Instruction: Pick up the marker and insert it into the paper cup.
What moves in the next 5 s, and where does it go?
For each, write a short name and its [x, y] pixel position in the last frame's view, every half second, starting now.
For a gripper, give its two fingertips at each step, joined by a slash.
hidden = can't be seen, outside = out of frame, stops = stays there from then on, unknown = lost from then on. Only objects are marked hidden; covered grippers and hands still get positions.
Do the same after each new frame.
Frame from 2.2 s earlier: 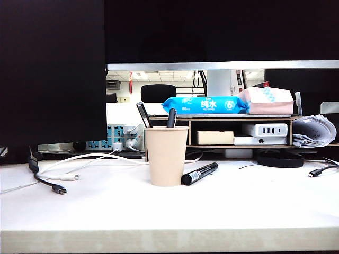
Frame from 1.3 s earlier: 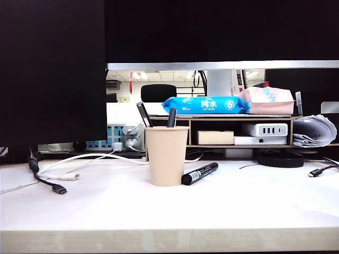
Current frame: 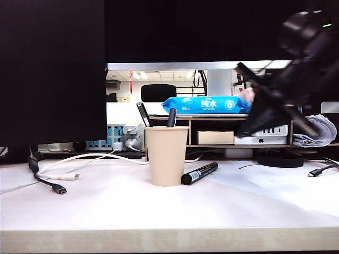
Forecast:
black marker: [200, 174] [200, 174] [200, 174] [200, 174] [200, 174] [200, 174] [199, 174] [199, 174] [200, 174] [203, 174] [207, 175]
robot's left gripper: outside outside [24, 89]/[24, 89] stops
robot's right gripper: [240, 137]/[241, 138] [211, 138]/[212, 139] [209, 142]/[216, 147] [208, 149]/[222, 158] [207, 159]/[220, 168] [209, 162]/[222, 170] [205, 157]/[217, 164] [210, 164]/[221, 169] [210, 164]/[221, 169] [210, 165]/[220, 170] [211, 167]/[216, 169]

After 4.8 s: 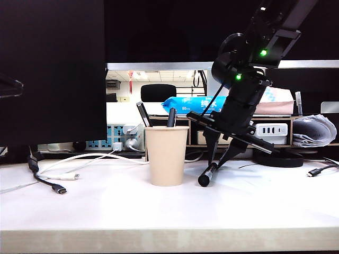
black marker: [208, 175] [206, 175] [213, 106] [214, 54] [178, 79] [170, 100] [174, 118] [174, 130] [176, 139] [177, 142] [177, 142]
robot's left gripper: [24, 89]/[24, 89] [24, 89]/[24, 89] [24, 90]/[24, 90] [24, 90]/[24, 90] [24, 90]/[24, 90] [24, 90]/[24, 90] [24, 90]/[24, 90] [24, 90]/[24, 90] [24, 90]/[24, 90] [16, 93]/[16, 93] outside
robot's right gripper: [211, 166]/[218, 170] [209, 166]/[214, 169] [210, 94]/[214, 96] [201, 29]/[205, 31] [181, 40]/[184, 42] [174, 54]/[177, 56] [174, 74]/[177, 76] [172, 85]/[176, 87] [168, 84]/[177, 88] [203, 34]/[204, 35] [222, 35]/[223, 36]

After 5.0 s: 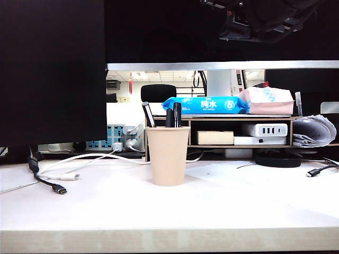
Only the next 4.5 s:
robot's right gripper: [222, 35]/[223, 36] [230, 63]/[231, 63] [230, 66]/[231, 67] [260, 65]/[261, 65] outside outside outside outside outside outside

